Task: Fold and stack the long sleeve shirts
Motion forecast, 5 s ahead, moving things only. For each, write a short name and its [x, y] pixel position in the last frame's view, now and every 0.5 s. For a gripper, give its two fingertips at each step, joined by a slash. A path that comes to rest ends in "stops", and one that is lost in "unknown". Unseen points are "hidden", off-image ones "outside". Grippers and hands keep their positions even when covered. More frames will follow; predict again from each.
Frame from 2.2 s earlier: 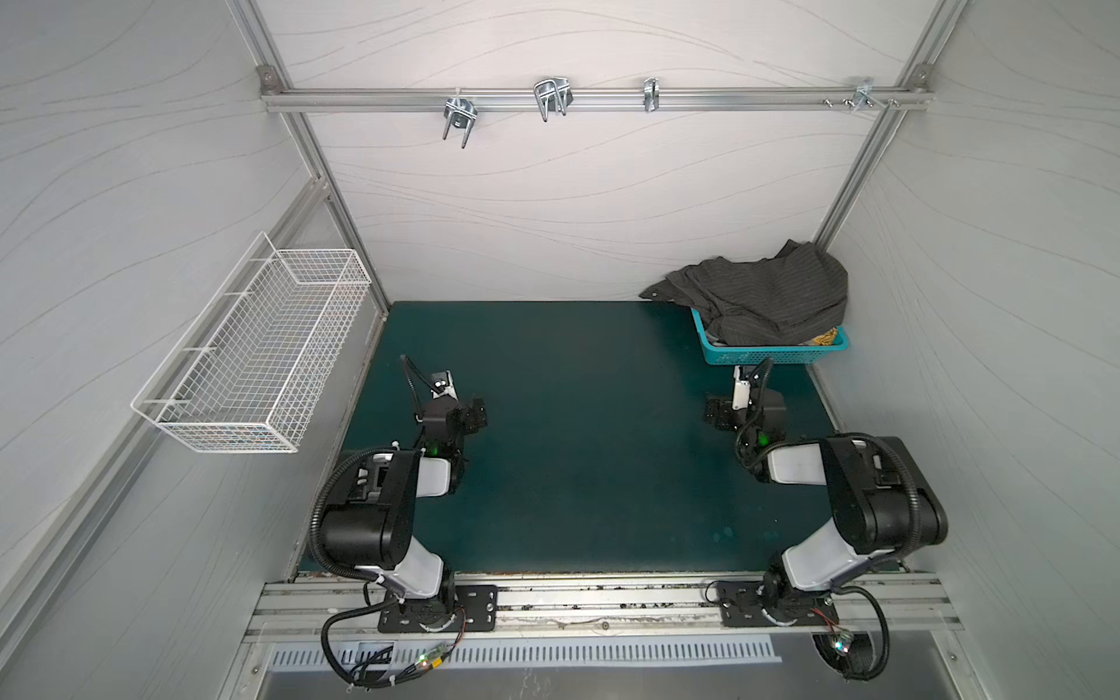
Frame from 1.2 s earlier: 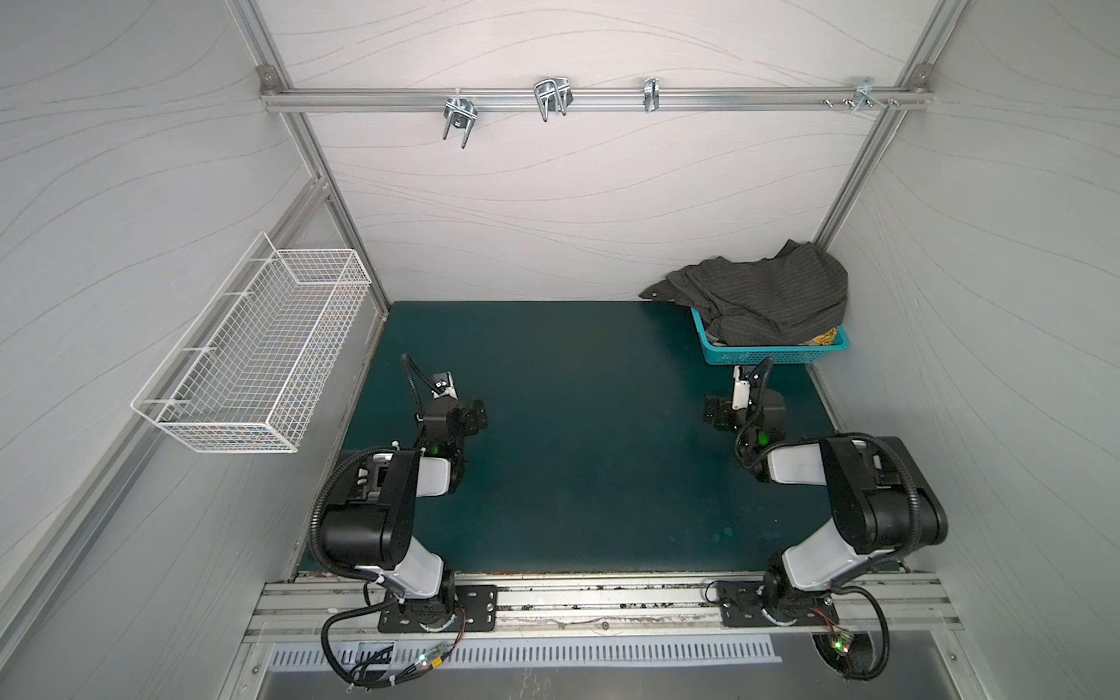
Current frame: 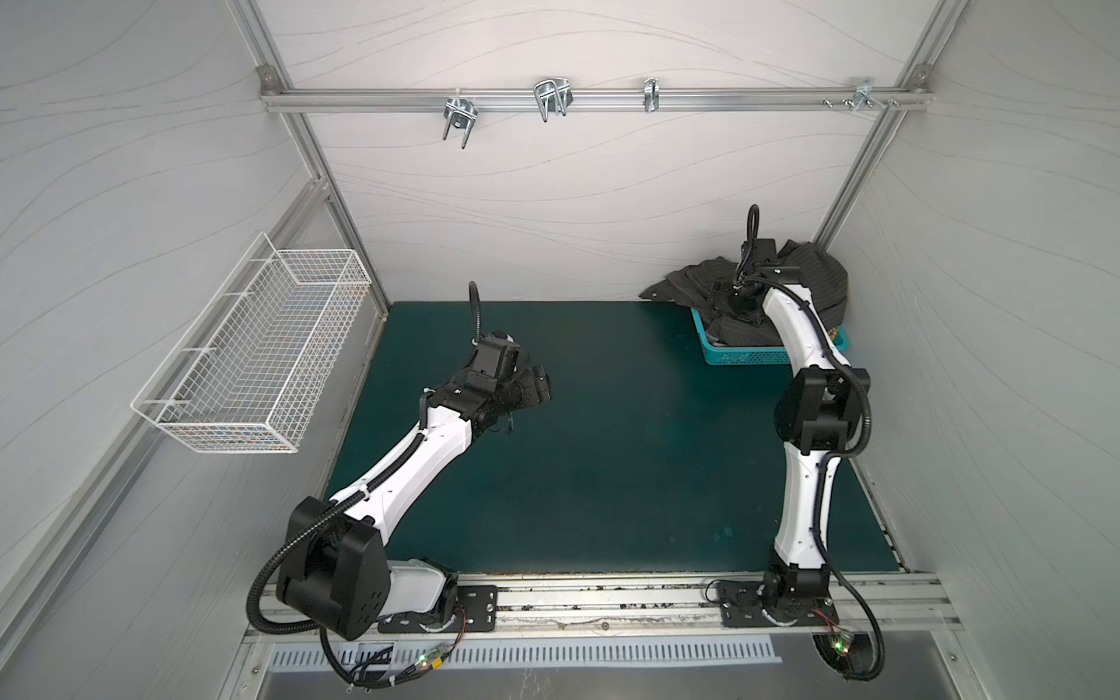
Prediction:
dark grey pinstriped long sleeve shirt: [767, 296] [767, 296] [745, 289] [664, 319] [647, 392] [649, 418] [649, 418] [646, 415] [630, 409] [623, 429] [630, 455]
left gripper: [541, 376]/[548, 395] [547, 386]/[553, 407] [540, 373]/[547, 393] [512, 358]/[525, 384] [513, 413]/[520, 435] [527, 430]/[533, 448] [537, 423]/[542, 442] [539, 412]/[544, 431] [537, 398]/[544, 411] [535, 410]/[536, 424] [535, 412]/[531, 433]
right gripper: [725, 308]/[740, 303] [730, 312]/[739, 309] [747, 275]/[751, 269] [669, 295]/[670, 287] [675, 366]/[680, 354] [663, 422]/[666, 405] [639, 450]/[638, 434] [622, 405]/[620, 397] [652, 349]/[652, 342] [718, 374]/[718, 367] [710, 401]/[710, 394]

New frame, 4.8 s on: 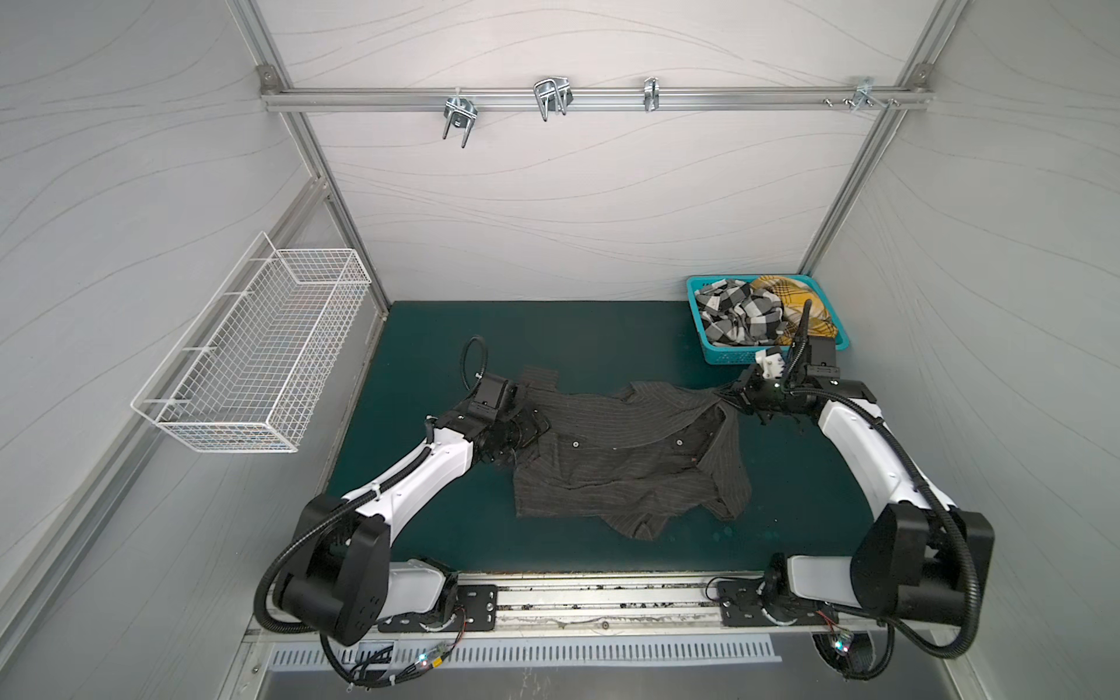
dark grey pinstriped long sleeve shirt: [630, 455] [630, 455] [630, 455] [625, 426] [599, 278] [596, 352] [600, 404] [603, 404] stops
left gripper: [535, 420]/[534, 443] [534, 402]/[529, 421] [535, 407]/[527, 426] [521, 392]/[519, 399] [466, 281]/[469, 288] [478, 386]/[480, 393] [500, 421]/[490, 439] [511, 410]/[495, 433] [518, 422]/[504, 443] [521, 430]/[499, 444] [521, 420]/[515, 425]
right gripper: [725, 399]/[725, 392] [693, 404]/[693, 397] [694, 403]/[694, 396] [701, 377]/[701, 370] [716, 257]/[716, 250] [705, 366]/[705, 359] [700, 414]/[700, 407] [700, 407]/[700, 400] [697, 415]/[697, 408] stops

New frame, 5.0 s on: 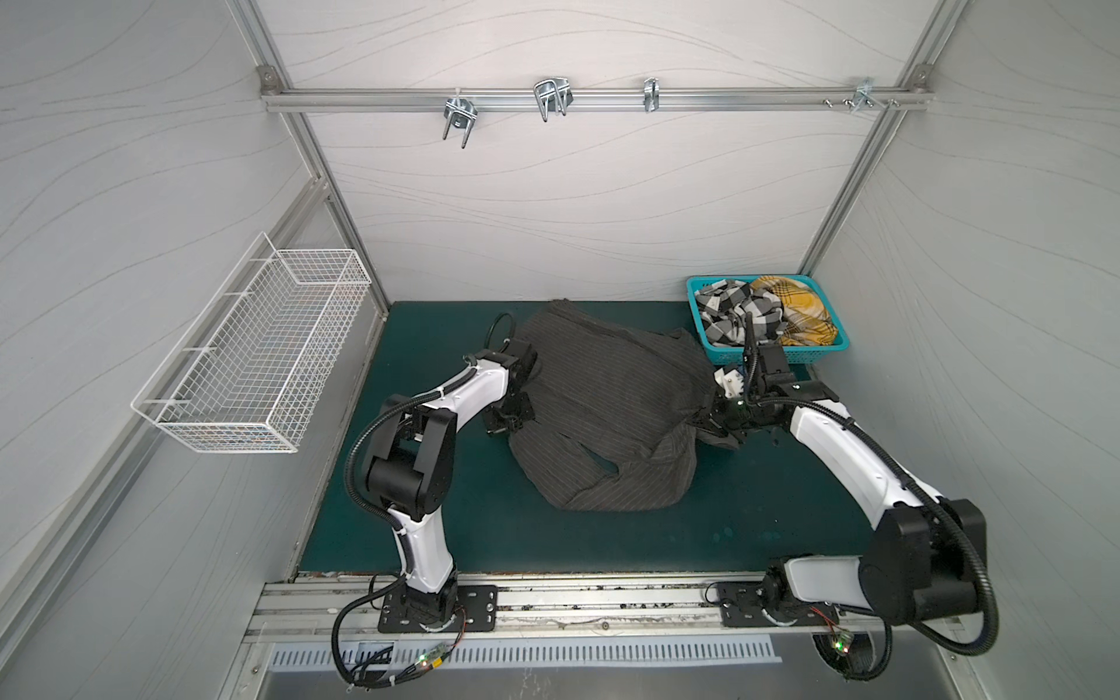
dark grey pinstriped long sleeve shirt: [611, 404] [611, 367] [626, 376] [622, 376] [623, 376] [619, 374] [581, 401] [602, 247] [595, 330] [588, 414] [586, 430]
left gripper: [521, 420]/[515, 425] [545, 308]/[543, 315] [536, 367]/[530, 377] [511, 344]/[498, 360] [503, 353]/[492, 368] [497, 364]/[493, 371] [460, 408]/[457, 415] [413, 241]/[413, 250] [431, 358]/[429, 367] [450, 475]/[445, 484] [460, 489]/[452, 504]
right gripper: [698, 422]/[698, 415] [700, 443]/[700, 436] [700, 456]/[700, 449] [698, 455]/[698, 448] [698, 452]/[698, 445] [712, 444]/[712, 437] [709, 427]/[709, 420] [763, 212]/[763, 205] [742, 328]/[742, 321] [722, 444]/[722, 437] [680, 449]/[678, 440]

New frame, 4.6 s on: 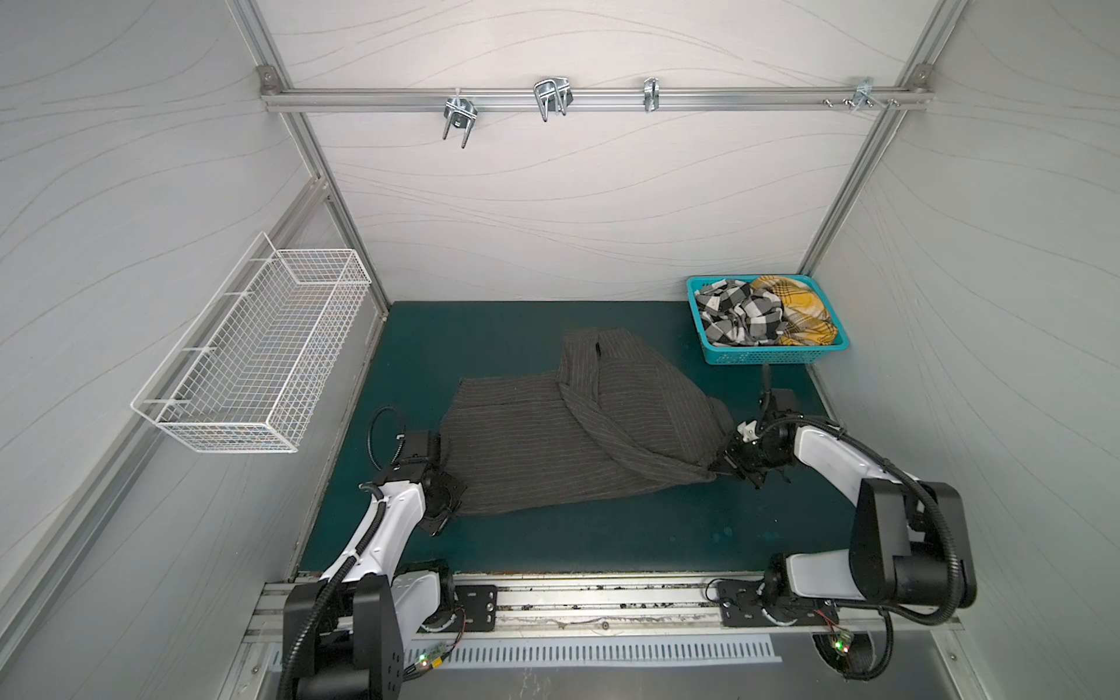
left gripper: [453, 499]/[448, 508] [462, 487]/[453, 503] [471, 475]/[457, 499] [479, 464]/[462, 495] [479, 464]/[462, 495] [481, 456]/[463, 486] [515, 402]/[510, 425] [572, 442]/[569, 468] [604, 457]/[599, 485] [618, 443]/[611, 474] [602, 443]/[595, 473]
right gripper: [717, 467]/[717, 460] [670, 444]/[668, 435] [623, 422]/[618, 410] [576, 399]/[569, 385] [572, 389]/[569, 381] [575, 377]/[572, 370] [595, 391]/[593, 384] [606, 400]/[604, 393] [635, 402]/[633, 395] [642, 420]/[639, 404] [630, 427]/[628, 411]

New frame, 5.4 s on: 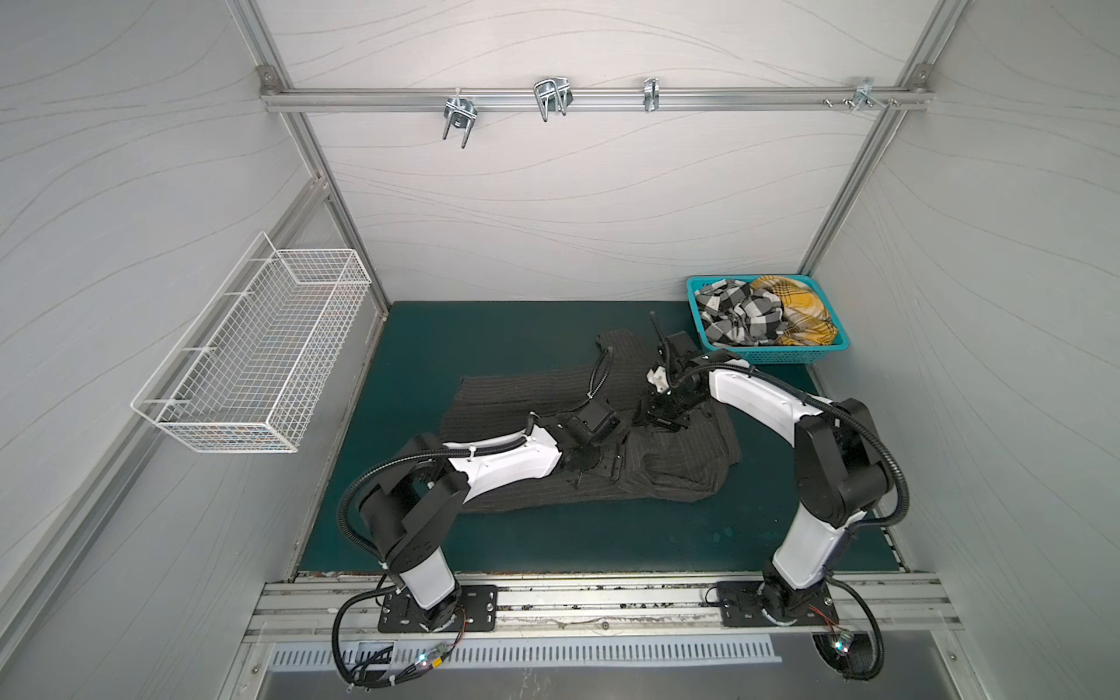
left gripper: [627, 446]/[618, 478] [624, 459]/[618, 472] [621, 459]/[616, 466] [610, 437]/[604, 442] [539, 426]/[534, 431] [501, 450]/[497, 457] [530, 438]/[527, 445] [544, 428]/[539, 442] [544, 419]/[535, 448] [539, 415]/[530, 453] [539, 390]/[524, 430]
right gripper: [641, 425]/[637, 411] [646, 429]/[641, 413] [657, 426]/[652, 411] [672, 426]/[669, 410] [686, 457]/[687, 441] [689, 470]/[686, 456] [631, 493]/[618, 473] [599, 485]/[582, 463] [590, 449]/[574, 429] [594, 442]/[579, 423] [629, 459]/[609, 438]

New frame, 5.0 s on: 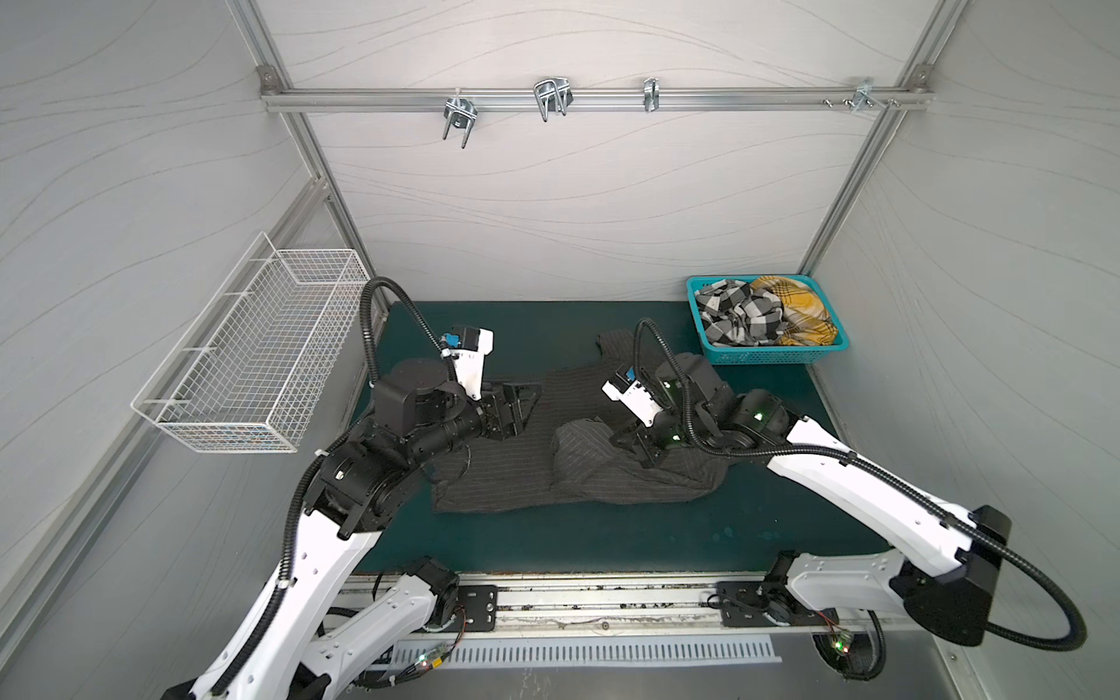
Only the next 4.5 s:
left gripper: [539, 389]/[523, 429] [590, 453]/[558, 481] [584, 431]/[566, 443] [545, 368]/[542, 377] [507, 365]/[505, 373] [480, 409]/[477, 416] [466, 432]/[462, 441] [459, 444]/[451, 479] stops
right gripper: [632, 460]/[611, 439] [630, 467]/[605, 450] [642, 460]/[621, 445] [705, 455]/[695, 441] [709, 457]/[695, 442] [700, 430]/[689, 416] [681, 436]/[677, 416] [662, 436]/[660, 413] [653, 436]/[649, 415] [656, 442]/[651, 421]

